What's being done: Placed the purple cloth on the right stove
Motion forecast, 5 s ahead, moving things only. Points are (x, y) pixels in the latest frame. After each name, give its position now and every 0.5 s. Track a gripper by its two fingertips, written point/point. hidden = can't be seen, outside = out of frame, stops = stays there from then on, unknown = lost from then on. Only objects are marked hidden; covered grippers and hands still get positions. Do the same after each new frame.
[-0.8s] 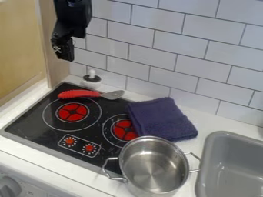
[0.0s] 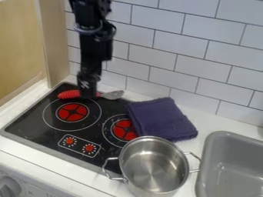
purple cloth: (161, 120) (161, 120) (161, 120) (161, 120) (162, 120) (154, 119) (136, 115) (105, 115) (69, 115) (55, 116) (52, 116)
black robot gripper: (86, 98)/(93, 91) (126, 114)/(132, 106) (156, 123)/(163, 113) (157, 126)/(162, 117) (157, 128)/(161, 121) (147, 125)/(151, 119) (129, 121)/(132, 115) (98, 123)/(102, 117) (61, 124)/(66, 118) (41, 121)/(49, 112) (38, 113)/(46, 103)

